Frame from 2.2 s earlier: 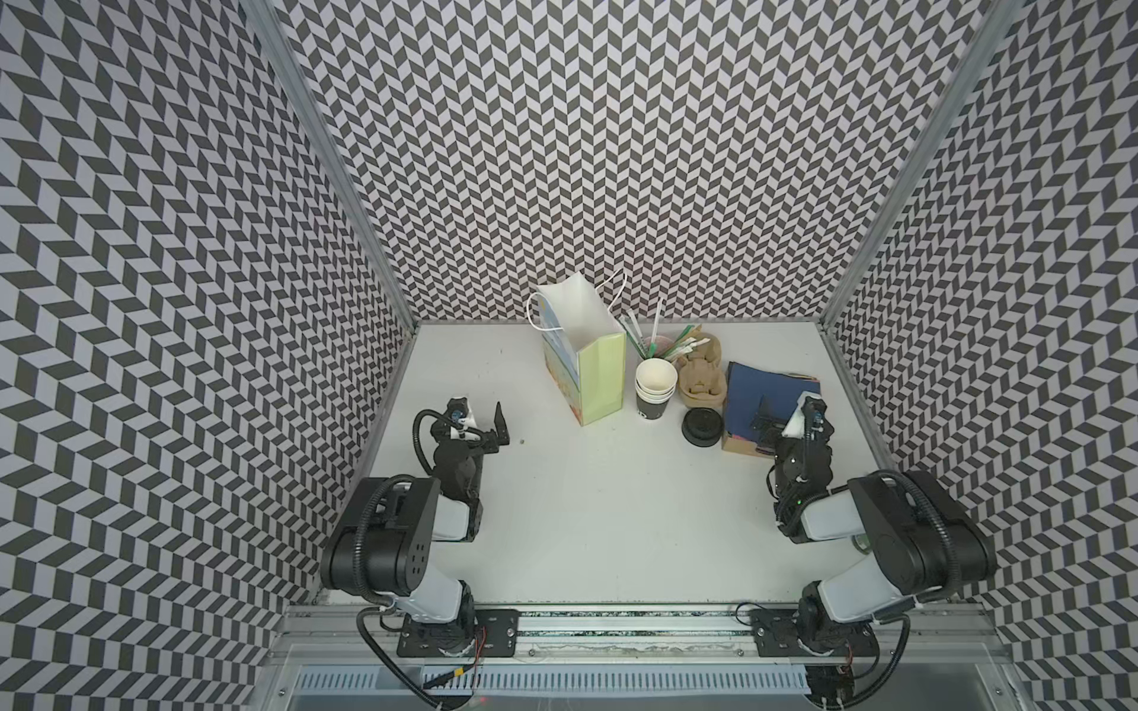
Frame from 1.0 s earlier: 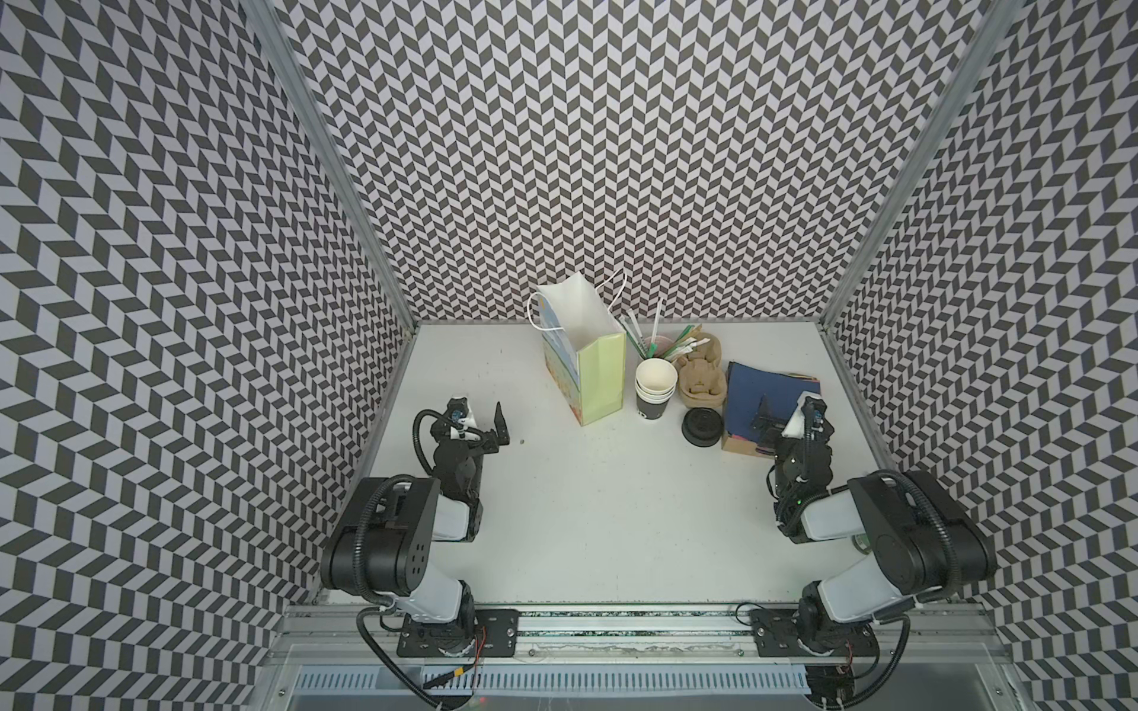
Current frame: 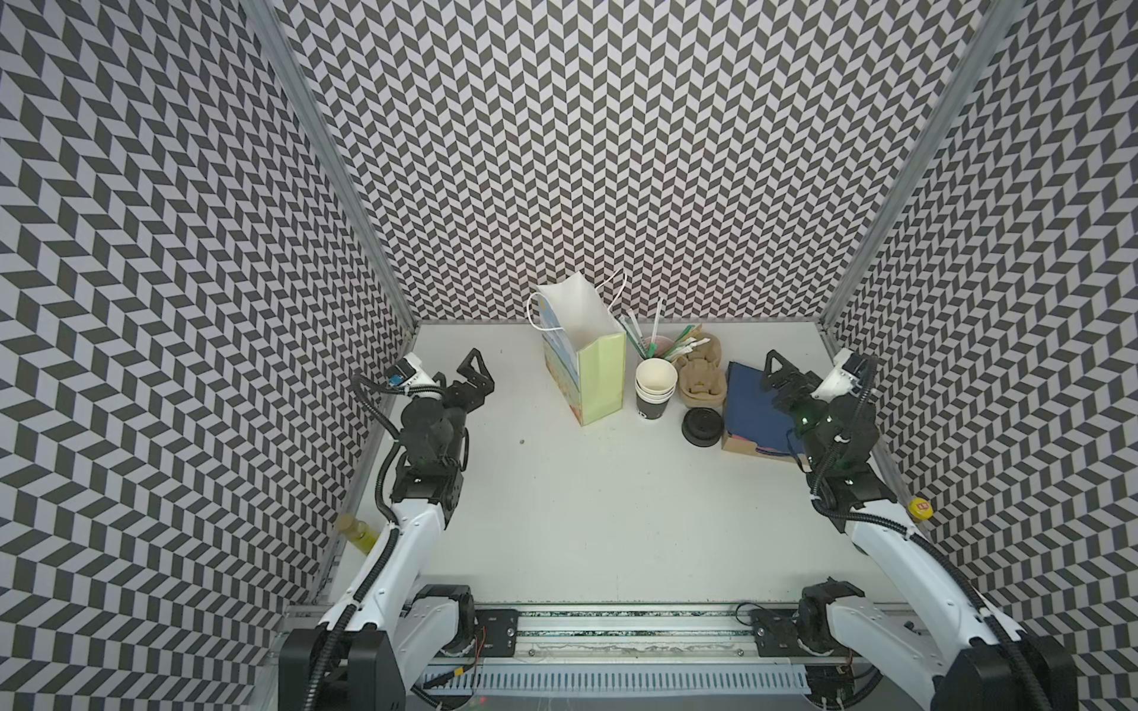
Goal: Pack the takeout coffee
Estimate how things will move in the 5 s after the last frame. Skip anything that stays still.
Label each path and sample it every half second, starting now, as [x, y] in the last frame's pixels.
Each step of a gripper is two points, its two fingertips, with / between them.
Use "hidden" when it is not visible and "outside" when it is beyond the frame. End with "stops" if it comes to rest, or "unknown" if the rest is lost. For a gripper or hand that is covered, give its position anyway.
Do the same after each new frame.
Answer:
left gripper: [414, 354]/[477, 348] [537, 359]/[579, 368] [624, 361]/[648, 378] [639, 362]/[660, 377] [648, 363]/[666, 375] [654, 365]/[668, 373] [659, 365]/[667, 370] [660, 364]/[667, 370] [655, 370]/[663, 376] [649, 376]/[658, 382] [647, 376]/[655, 382]
right gripper: [772, 350]/[836, 355] [749, 378]/[796, 372] [729, 390]/[765, 379] [724, 386]/[758, 376] [723, 386]/[755, 375] [722, 386]/[754, 375] [722, 386]/[754, 375] [716, 386]/[748, 379] [691, 401]/[721, 395] [674, 411]/[699, 403] [668, 412]/[689, 401]

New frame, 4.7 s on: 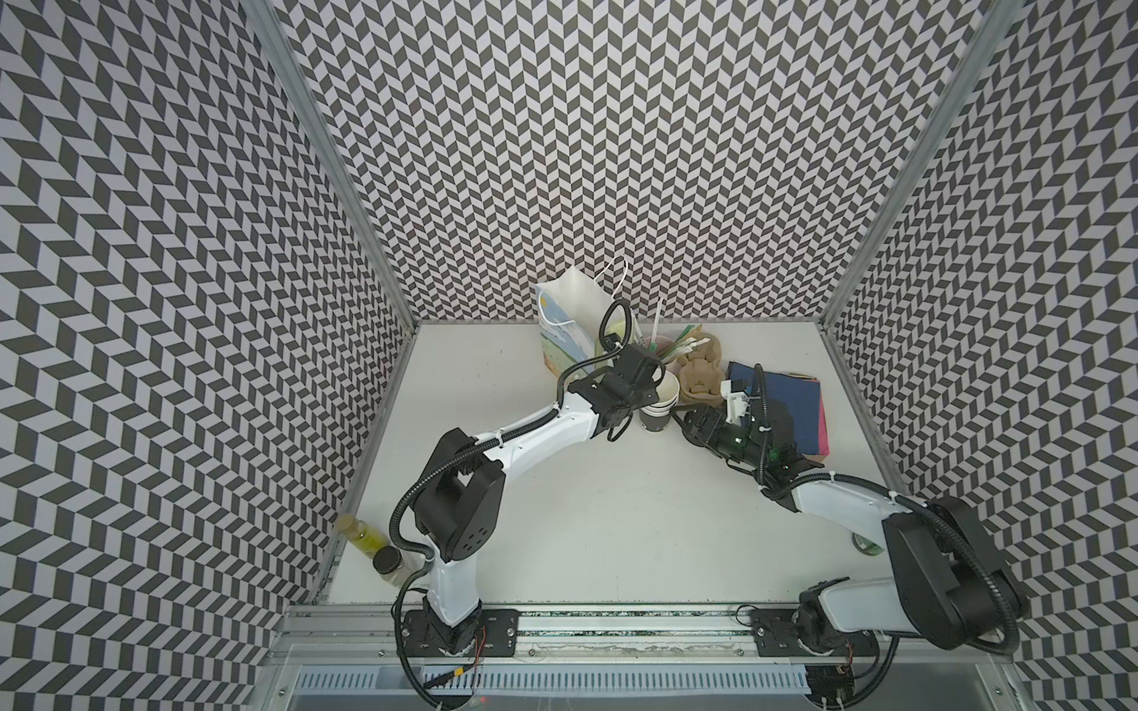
dark paper coffee cup: [658, 395] [660, 391] [658, 377] [657, 363] [653, 380] [641, 444] [633, 489] [632, 499] stops
left gripper: [647, 379]/[656, 384] [647, 375]/[654, 380] [644, 364]/[652, 369] [641, 353]/[650, 357] [633, 374]/[642, 378] [627, 447]/[634, 445] [629, 499]/[634, 493] [631, 511]/[635, 504] [631, 512]/[635, 505] [623, 509]/[629, 503] [615, 508]/[624, 503]
right gripper: [670, 412]/[693, 403] [667, 412]/[686, 400] [666, 410]/[688, 399] [665, 408]/[689, 398] [682, 401]/[707, 387] [692, 412]/[712, 393] [690, 426]/[701, 404] [684, 427]/[693, 405] stops

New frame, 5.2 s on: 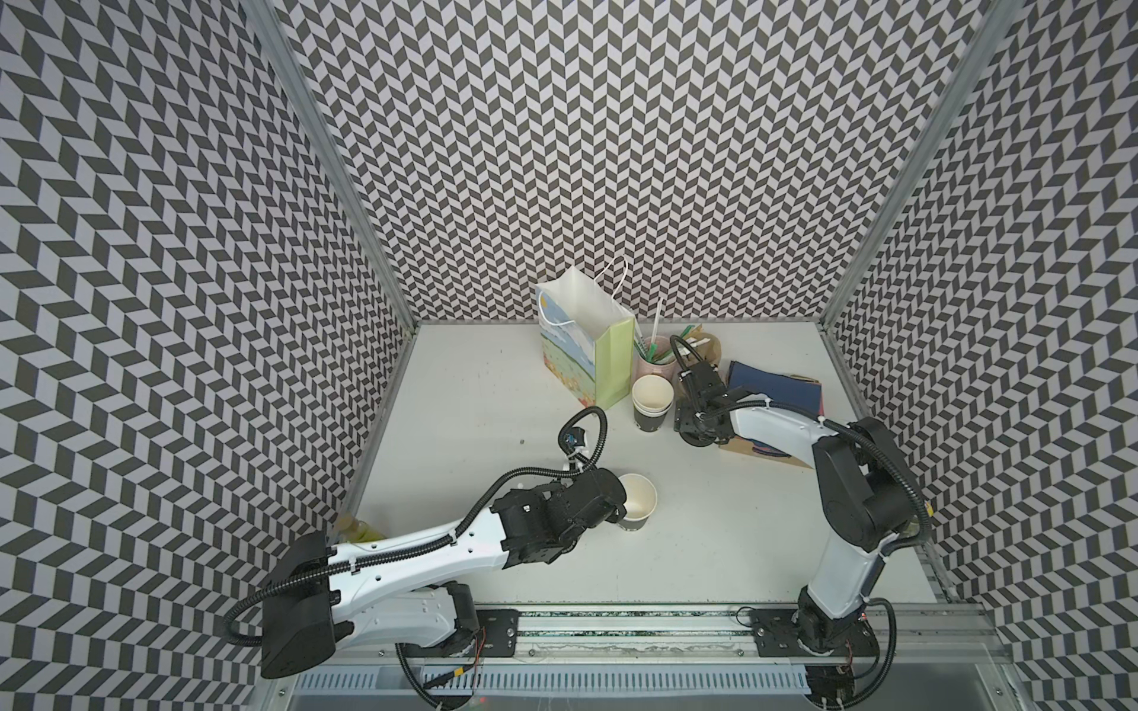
black cup lid: [697, 423] [699, 424] [703, 425] [705, 424] [705, 422] [706, 419] [668, 448] [637, 476] [633, 495] stops
left gripper: [613, 508]/[622, 505] [611, 512]/[621, 509] [610, 514]/[621, 510] [614, 489]/[630, 488] [620, 448]/[647, 450] [626, 407]/[663, 412] [539, 402]/[583, 403] [468, 399]/[518, 395] stops
right gripper: [679, 428]/[686, 414] [684, 429]/[688, 419] [694, 430]/[696, 421] [702, 429]/[704, 420] [708, 428]/[709, 419] [713, 427]/[715, 418] [675, 459]/[677, 450] [639, 490]/[645, 479] [622, 510]/[637, 487] stops

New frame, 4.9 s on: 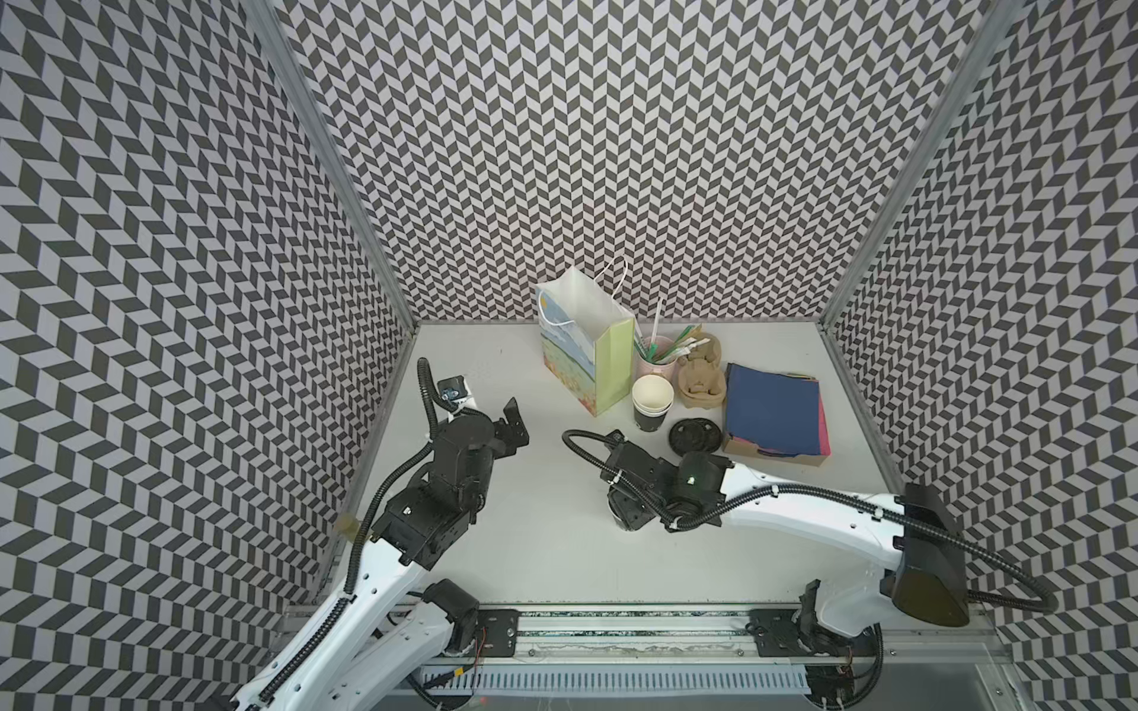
left gripper: [462, 400]/[514, 396] [462, 400]/[514, 396] [464, 400]/[516, 398] [464, 400]/[516, 398] [464, 400]/[516, 398] [466, 400]/[518, 398] [467, 402]/[519, 400] [472, 403]/[522, 401] [473, 403]/[523, 402] [482, 406]/[531, 406] [485, 408]/[534, 409]

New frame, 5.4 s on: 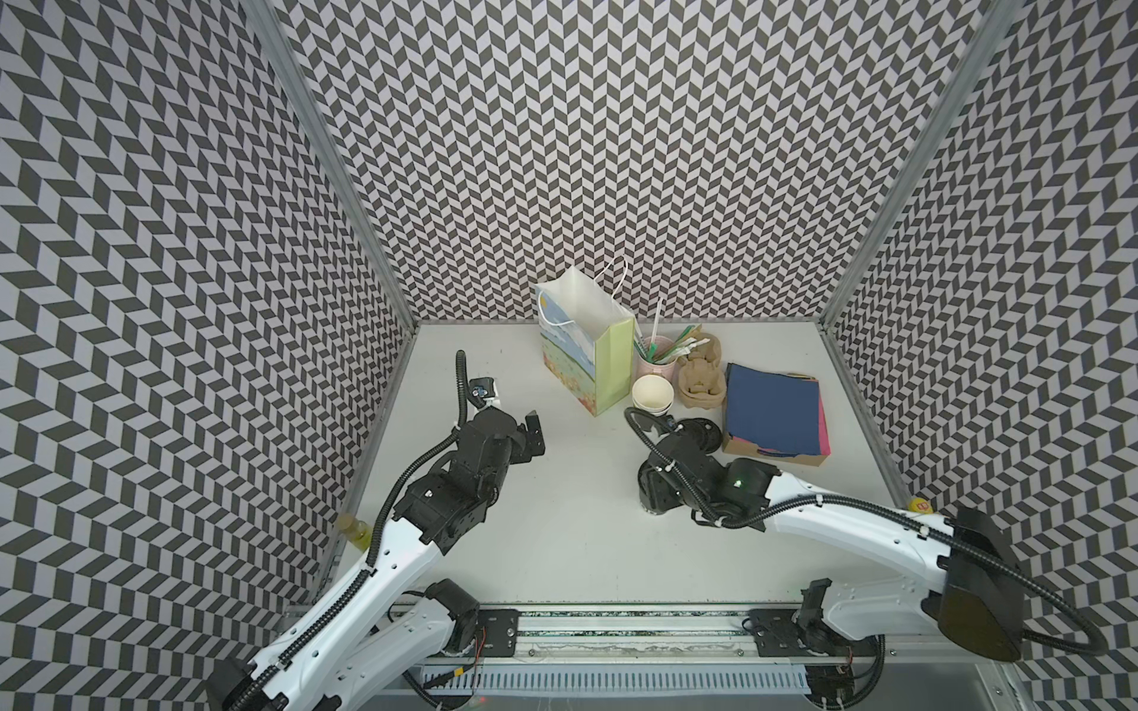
dark paper coffee cup: [658, 489] [707, 462] [718, 462] [727, 462] [725, 464] [725, 465] [725, 466] [722, 464] stops
black cup lid: [660, 478] [711, 451] [723, 451] [732, 452] [731, 453] [731, 453] [731, 453] [729, 452] stops
left gripper: [487, 409]/[535, 411] [488, 409]/[536, 411] [493, 411]/[540, 413] [515, 421]/[560, 425] [632, 473]/[667, 495] [682, 462]/[711, 489] [715, 455]/[740, 482] [711, 455]/[735, 477] [701, 455]/[723, 476] stops
right gripper: [644, 498]/[667, 467] [693, 467]/[718, 443] [704, 466]/[730, 443] [713, 466]/[739, 443] [711, 466]/[738, 443] [712, 466]/[738, 443] [713, 466]/[738, 443] [711, 464]/[736, 441] stops

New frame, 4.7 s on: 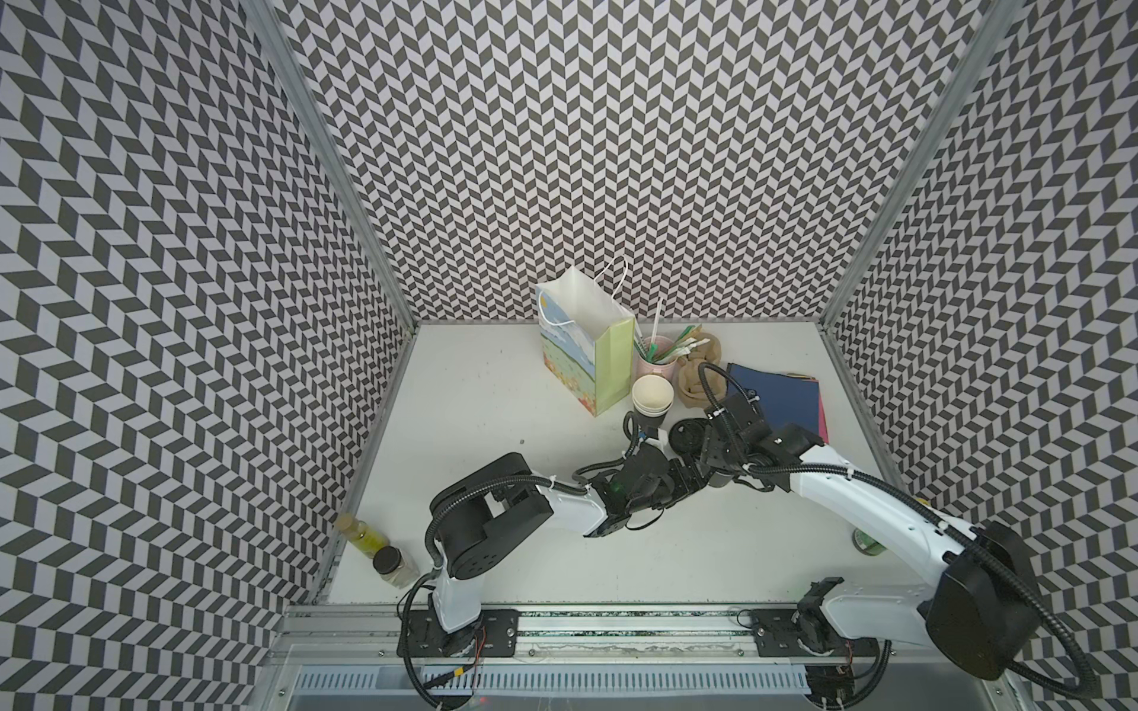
dark paper coffee cup: [713, 462] [715, 462] [715, 462] [716, 461] [718, 461] [726, 464] [731, 465] stops
left gripper: [695, 453]/[717, 476] [699, 453]/[718, 476] [699, 453]/[718, 476] [682, 452]/[704, 468] [659, 454]/[682, 463] [609, 466]/[636, 469] [592, 472]/[620, 471] [597, 473]/[626, 472] [602, 474]/[631, 473] [570, 458]/[603, 456] [512, 429]/[553, 429]
right gripper: [702, 464]/[727, 441] [704, 464]/[729, 441] [704, 464]/[729, 441] [702, 463]/[727, 440] [701, 462]/[727, 439] [703, 463]/[732, 439] [710, 459]/[739, 435] [718, 451]/[747, 428] [727, 442]/[754, 421] [729, 423]/[752, 401] [727, 395]/[742, 374]

